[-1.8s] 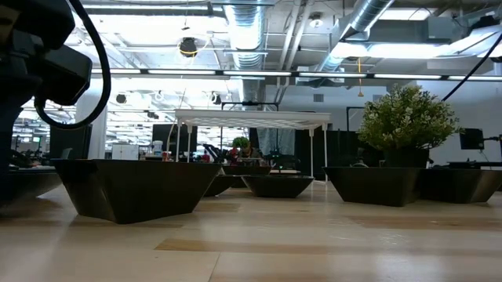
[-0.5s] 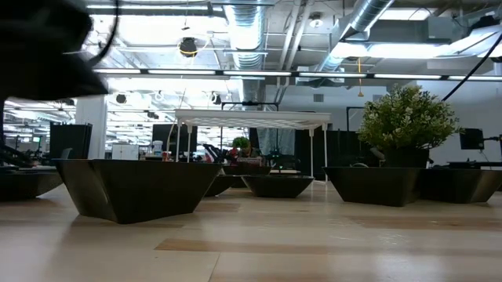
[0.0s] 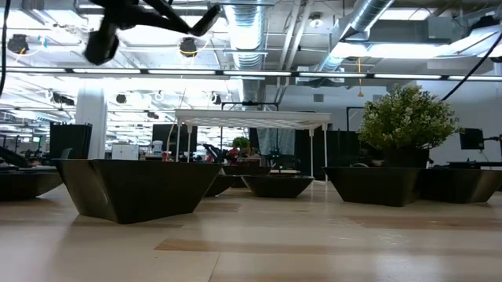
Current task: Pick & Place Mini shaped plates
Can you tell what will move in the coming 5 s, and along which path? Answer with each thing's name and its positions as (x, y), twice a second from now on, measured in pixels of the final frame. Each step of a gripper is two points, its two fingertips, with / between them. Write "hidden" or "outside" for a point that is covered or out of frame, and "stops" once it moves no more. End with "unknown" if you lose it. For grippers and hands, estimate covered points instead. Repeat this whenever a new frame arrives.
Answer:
small black dish: (206, 21) (216, 34) (213, 45) (206, 56) (200, 67) (193, 78) (184, 89) (174, 99) (167, 106) (164, 105) (162, 104)
robot's left gripper: (191, 47)/(191, 47) (202, 58)/(202, 57) (208, 63)/(208, 63) (207, 64)/(207, 63) (200, 83)/(200, 83) (192, 97)/(192, 97) (181, 104)/(181, 104) (173, 117)/(173, 117) (169, 123)/(169, 123) (169, 124)/(169, 123) (163, 125)/(163, 125)
robot's right gripper: outside outside outside outside (236, 2)/(253, 31) (219, 35)/(236, 60) (207, 59)/(224, 81) (201, 66)/(217, 86) (200, 66)/(216, 85) (187, 82)/(203, 100) (187, 81)/(200, 97)

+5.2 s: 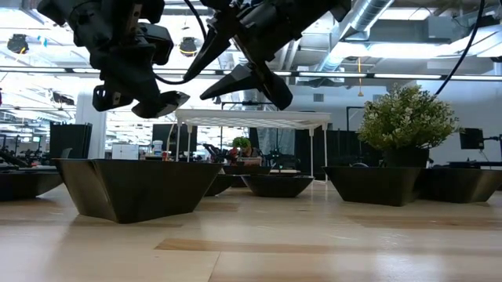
small black dish: (161, 104) (161, 105) (160, 106) (159, 108) (160, 111) (161, 114) hidden (59, 193) stops
robot's left gripper: (163, 124)/(163, 124) (164, 124)/(164, 124) (164, 123)/(164, 123) (162, 125)/(162, 125) (163, 125)/(163, 125) (164, 125)/(165, 122) (163, 124)/(165, 119) (130, 112)/(129, 106) (95, 158)/(96, 149) (95, 184)/(98, 175) (98, 201)/(101, 193)
robot's right gripper: (185, 80)/(199, 97) (176, 96)/(193, 116) (171, 95)/(185, 113) (172, 97)/(184, 112) (175, 100)/(182, 109) (173, 97)/(179, 105) (175, 100)/(177, 102) (177, 103)/(182, 108) (193, 100)/(196, 104) (205, 92)/(207, 95) (206, 92)/(208, 94)

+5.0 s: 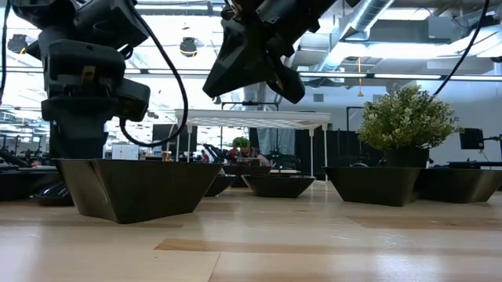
small black dish: (56, 194) (53, 190) (52, 185) (96, 108) (178, 55) (209, 54) (214, 52) (215, 53) (216, 54) stops
robot's left gripper: (98, 201)/(101, 193) (98, 200)/(100, 194) (109, 195)/(109, 195) (129, 133)/(129, 132) (172, 71)/(172, 71) (197, 68)/(197, 68) (202, 66)/(202, 66) stops
robot's right gripper: (206, 92)/(208, 94) (205, 92)/(207, 94) (205, 92)/(207, 94) (205, 91)/(207, 93) (223, 16)/(224, 16) (220, 16)/(229, 22) (218, 32)/(227, 36) (214, 43)/(223, 46) (213, 49)/(221, 52) (213, 48)/(215, 49) (215, 48)/(215, 48)

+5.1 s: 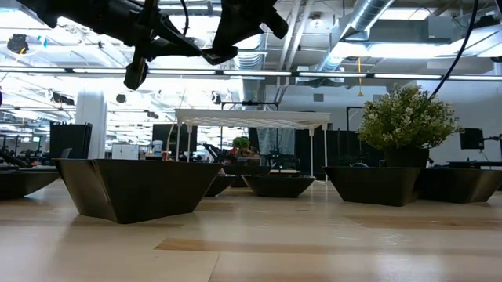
small black dish: (220, 55) (219, 52) (226, 58) (260, 47) (288, 58) (303, 84) (307, 110) stops
robot's left gripper: (202, 66)/(202, 66) (201, 69)/(204, 58) (200, 67)/(203, 52) (181, 18)/(179, 1) outside (154, 12)/(155, 3) (155, 26)/(158, 18) (155, 26)/(158, 19) (156, 25)/(158, 17) (156, 25)/(158, 16) (158, 57)/(160, 48)
robot's right gripper: (215, 48)/(215, 48) (214, 47)/(214, 47) (219, 54)/(219, 54) (252, 48)/(252, 48) (291, 43)/(291, 43) (301, 87)/(301, 87) (302, 106)/(302, 106) (304, 110)/(304, 110) (304, 110)/(304, 110) (302, 109)/(306, 110) (299, 56)/(302, 58)

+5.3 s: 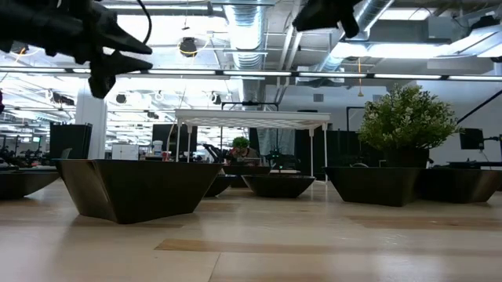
black oval plate: (14, 184) (14, 184) (14, 184) (14, 184) (14, 184) (13, 184) (10, 185) (2, 185) (0, 177) (28, 117) (105, 47)
robot's left gripper: (154, 78)/(153, 66) (117, 62)/(111, 43) (0, 91)/outside outside outside (53, 174)/(40, 166) (17, 200)/outside outside outside (14, 142)/(14, 141) (124, 76)/(124, 76)
robot's right gripper: (293, 24)/(296, 28) outside (275, 25)/(281, 37) (251, 42)/(258, 55) (246, 15)/(253, 32) (247, 19)/(254, 35) (248, 18)/(255, 35) (248, 19)/(255, 35) (248, 19)/(255, 35) (247, 17)/(254, 33) (242, 14)/(249, 30)

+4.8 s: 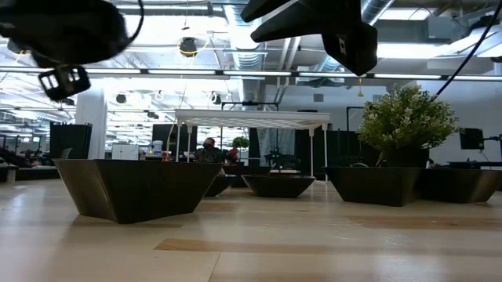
black oval plate: (69, 33) (160, 68) (199, 81) (203, 108) (201, 109) stops
robot's left gripper: (91, 77)/(91, 77) (153, 85)/(153, 85) (187, 87)/(187, 87) (192, 113)/(192, 113) (190, 112)/(191, 112) (189, 113)/(192, 111) (178, 94)/(182, 91) (166, 90)/(168, 83) (146, 125)/(145, 120) (155, 133)/(152, 130) (180, 143)/(172, 147)
robot's right gripper: (246, 17)/(253, 33) (248, 1)/(253, 13) (261, 27)/(264, 31) (275, 69)/(278, 72) (275, 69)/(278, 71) (275, 69)/(277, 71) (277, 64)/(281, 66) (272, 46)/(275, 51) (281, 15)/(286, 22) (287, 24)/(292, 31) (304, 44)/(309, 48)

